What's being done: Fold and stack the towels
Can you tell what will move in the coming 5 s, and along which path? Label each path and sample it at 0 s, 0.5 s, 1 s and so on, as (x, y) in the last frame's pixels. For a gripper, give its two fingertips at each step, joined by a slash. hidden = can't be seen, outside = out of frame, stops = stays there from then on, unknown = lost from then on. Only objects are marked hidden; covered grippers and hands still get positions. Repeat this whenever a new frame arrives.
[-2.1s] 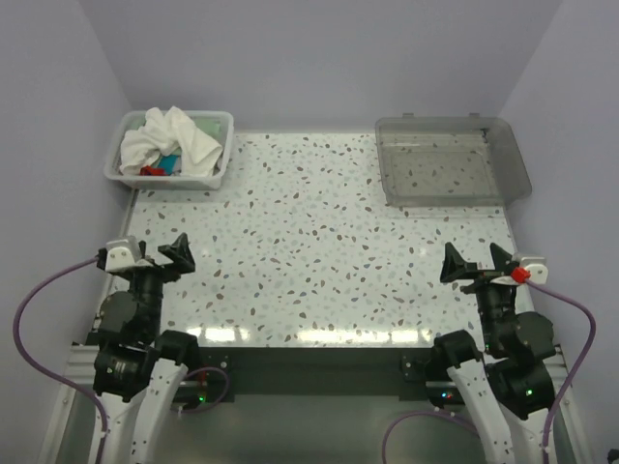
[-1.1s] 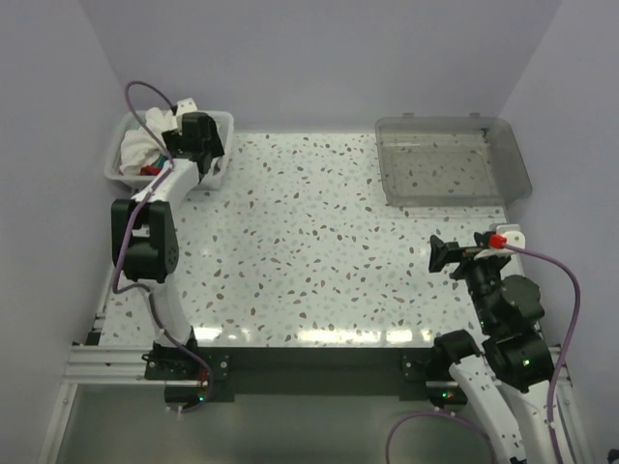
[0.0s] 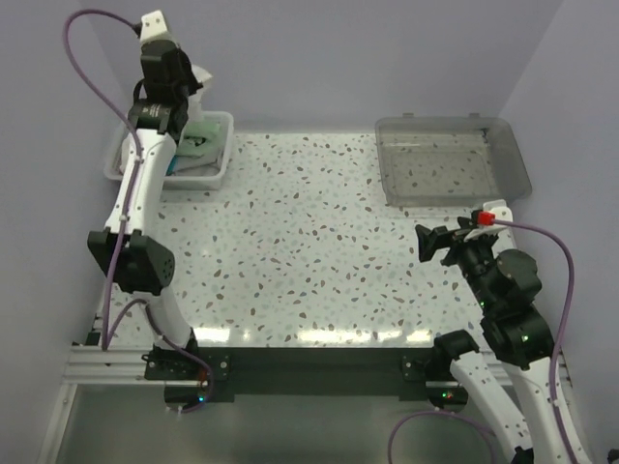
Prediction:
white towel: (172, 112) (286, 182) (341, 308) (343, 309) (345, 304) (348, 293) (345, 277) (323, 296) (325, 300) (326, 303) (321, 303)
robot's left gripper: (187, 74)/(188, 74) (343, 201)/(343, 202) (329, 305)/(350, 325) (254, 232)/(282, 228) (260, 224)/(282, 220) (273, 218)/(283, 215) (246, 198)/(266, 189) (207, 222)/(231, 210) (265, 233)/(290, 232) (271, 249)/(296, 251) (241, 261)/(254, 259)
robot's right gripper: (417, 224)/(456, 216) (428, 211)/(470, 201) (396, 217)/(431, 207) (350, 249)/(371, 242) (343, 268)/(359, 262) (355, 264)/(355, 264) (312, 249)/(312, 249) (291, 324)/(298, 308) (334, 263)/(346, 257) (333, 270)/(346, 263) (342, 267)/(346, 265)

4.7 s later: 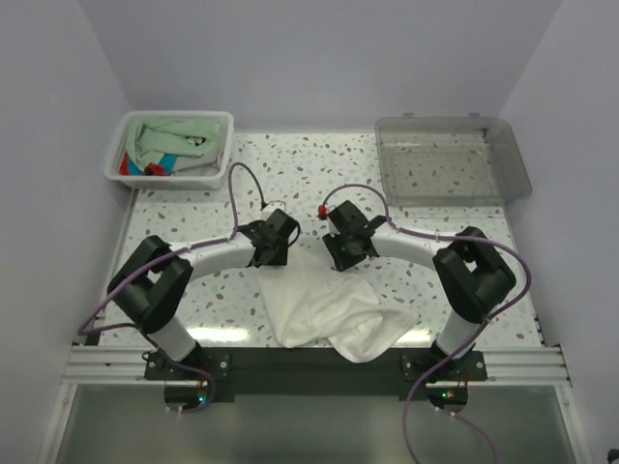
white towel: (326, 304) (316, 301) (312, 298) (313, 296) (343, 283) (342, 285) (340, 287) (339, 287) (339, 287) (347, 279) (351, 271)
robot's left gripper: (262, 256)/(279, 257) (236, 263)/(242, 261) (249, 253)/(251, 253) (251, 251)/(253, 251) (266, 229)/(269, 229) (227, 266)/(243, 259) (255, 233)/(277, 227) (276, 234)/(294, 230) (276, 235)/(284, 234) (274, 228)/(275, 228) (239, 230)/(240, 230)
robot's right gripper: (337, 269)/(345, 264) (343, 266)/(347, 265) (319, 265)/(334, 255) (318, 266)/(320, 265) (368, 259)/(368, 259) (368, 270)/(368, 270) (369, 272)/(370, 271) (369, 273)/(369, 273) (368, 274)/(368, 274) (372, 271)/(373, 271) (397, 260)/(398, 260)

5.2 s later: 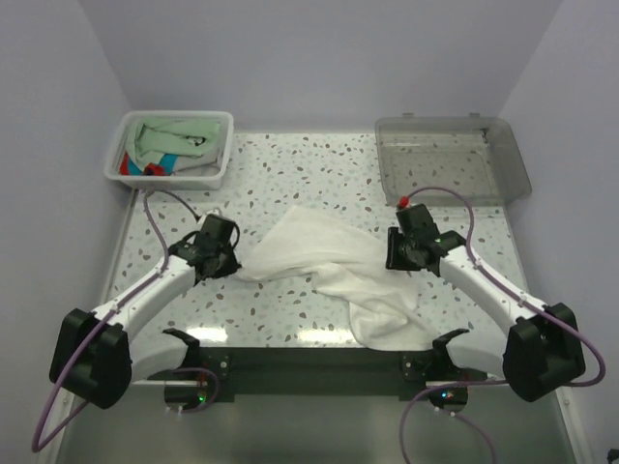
white towel: (344, 272) (344, 272) (345, 273) (348, 279) (352, 284) (352, 284) (349, 278) (343, 270) stops
robot's right gripper: (386, 265)/(397, 265) (323, 217)/(335, 210) (296, 228)/(314, 210) (297, 266)/(316, 242) (298, 220)/(313, 204) (284, 242)/(293, 231) (310, 220)/(310, 220) (295, 259)/(304, 248) (307, 196)/(316, 188) (292, 212)/(300, 204) (288, 209)/(296, 201)

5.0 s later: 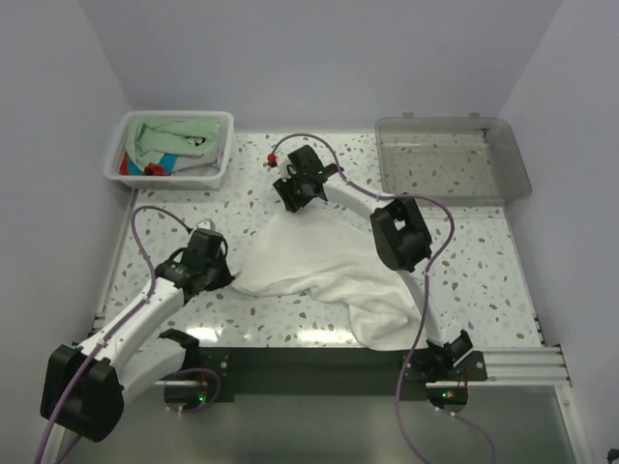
white towel: (340, 270) (340, 267) (336, 256) (325, 160) (313, 145) (306, 166) (318, 206) (311, 195) (301, 167) (297, 155) (304, 175)
robot's left gripper: (229, 278)/(230, 278) (227, 279)/(227, 279) (228, 222)/(229, 222) (242, 91)/(242, 91) (196, 53)/(197, 53) (185, 35)/(185, 36) (245, 96)/(245, 97) (254, 99)/(254, 99) (233, 60)/(234, 60) (180, 72)/(180, 72) (166, 56)/(166, 57)
robot's right gripper: (288, 209)/(296, 201) (290, 208)/(293, 205) (324, 191)/(324, 191) (371, 77)/(371, 77) (432, 54)/(432, 54) (443, 41)/(443, 41) (364, 81)/(364, 81) (359, 99)/(359, 99) (367, 80)/(367, 80) (425, 67)/(425, 67) (433, 45)/(433, 45)

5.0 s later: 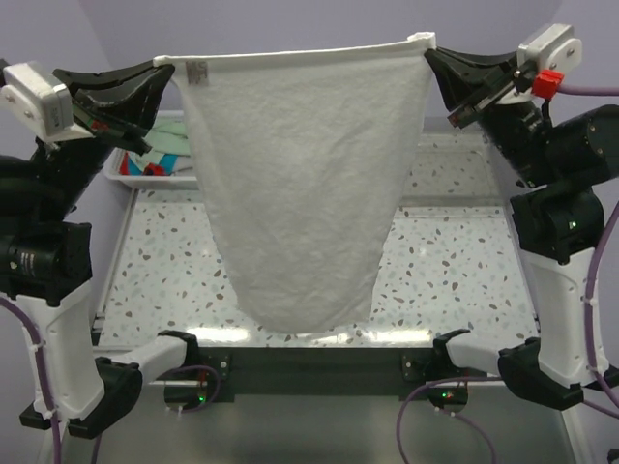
white towel: (303, 173) (315, 211) (314, 209) (315, 214) (316, 229) (317, 237) (317, 243) stops
robot's left gripper: (166, 56)/(166, 57) (237, 85)/(237, 85) (240, 104)/(240, 104) (243, 125)/(243, 125) (240, 157)/(240, 157) (248, 201)/(248, 201) (244, 217)/(244, 217) (248, 245)/(249, 245) (249, 259)/(249, 259) (250, 271)/(250, 271) (249, 255)/(250, 255)
robot's right gripper: (433, 45)/(433, 45) (366, 71)/(366, 71) (351, 97)/(351, 97) (358, 122)/(358, 122) (364, 153)/(364, 153) (372, 191)/(372, 191) (372, 212)/(372, 212) (373, 225)/(373, 225) (371, 241)/(371, 241) (369, 256)/(369, 256) (370, 245)/(370, 245)

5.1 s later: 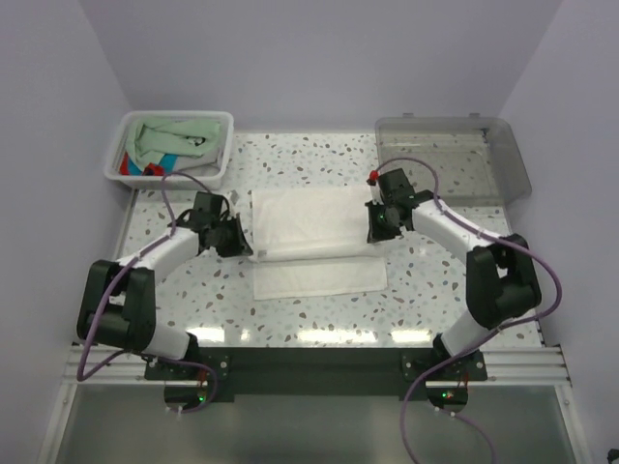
white towel: (317, 243) (317, 243) (317, 247) (316, 248) (316, 248) (316, 248) (316, 248) (314, 248) (314, 248) (315, 247) (310, 223)
robot's left gripper: (249, 252)/(249, 252) (250, 249)/(251, 249) (253, 265)/(253, 265) (242, 279)/(253, 277) (234, 271)/(259, 267) (232, 270)/(257, 266) (231, 275)/(257, 270) (231, 283)/(256, 276) (240, 272)/(257, 267) (255, 237)/(267, 233) (256, 208)/(274, 204)
robot's right gripper: (371, 240)/(371, 240) (377, 237)/(377, 237) (378, 253)/(378, 253) (385, 261)/(391, 261) (363, 250)/(381, 247) (349, 253)/(363, 247) (365, 267)/(372, 264) (371, 299)/(381, 297) (372, 262)/(380, 261) (360, 252)/(368, 251) (353, 233)/(362, 233)

